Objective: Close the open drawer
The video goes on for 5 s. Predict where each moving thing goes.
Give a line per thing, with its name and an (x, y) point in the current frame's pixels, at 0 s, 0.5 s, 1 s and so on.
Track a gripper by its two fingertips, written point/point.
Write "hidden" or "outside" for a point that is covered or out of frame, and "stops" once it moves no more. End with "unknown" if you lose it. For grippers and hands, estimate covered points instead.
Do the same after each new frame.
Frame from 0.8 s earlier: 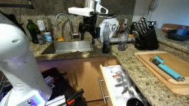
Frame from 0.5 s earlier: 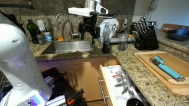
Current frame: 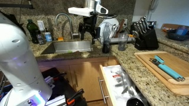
wooden cutlery drawer with metal handle: (120, 87) (120, 87) (120, 87) (120, 87) (120, 87) (120, 87) (120, 87) (120, 87) (120, 87) (120, 87) (124, 87)
black two-finger gripper: (82, 40)/(93, 44) (82, 40)/(93, 44) (84, 38)/(94, 43) (87, 43)/(95, 46) (90, 53)/(97, 56) (90, 64)/(99, 69) (89, 67)/(98, 71) (88, 75)/(96, 79) (88, 78)/(94, 84) (93, 80)/(96, 86) (103, 80)/(105, 86)

